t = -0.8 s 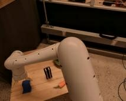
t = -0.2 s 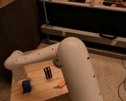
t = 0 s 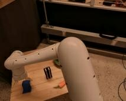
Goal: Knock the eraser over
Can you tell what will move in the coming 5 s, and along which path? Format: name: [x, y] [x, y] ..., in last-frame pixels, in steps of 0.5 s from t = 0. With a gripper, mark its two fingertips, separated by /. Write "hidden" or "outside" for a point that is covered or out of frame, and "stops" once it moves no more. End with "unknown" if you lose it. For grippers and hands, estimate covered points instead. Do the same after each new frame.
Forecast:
robot gripper: [13, 85]/[31, 80] [13, 85]/[31, 80] [13, 85]/[31, 80] [13, 85]/[31, 80] [14, 85]/[33, 79] [21, 86]/[41, 80] [40, 87]/[53, 84] [53, 86]/[59, 85] [56, 83]/[59, 83] [55, 78]/[56, 78] [52, 74]/[53, 73]

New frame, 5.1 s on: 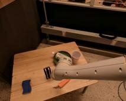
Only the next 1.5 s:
black and white striped eraser: [48, 73] [47, 72] [47, 70] [47, 69]
robot gripper: [51, 73]/[52, 72] [49, 69]/[50, 69] [46, 66]/[48, 66] [44, 63]/[46, 63]

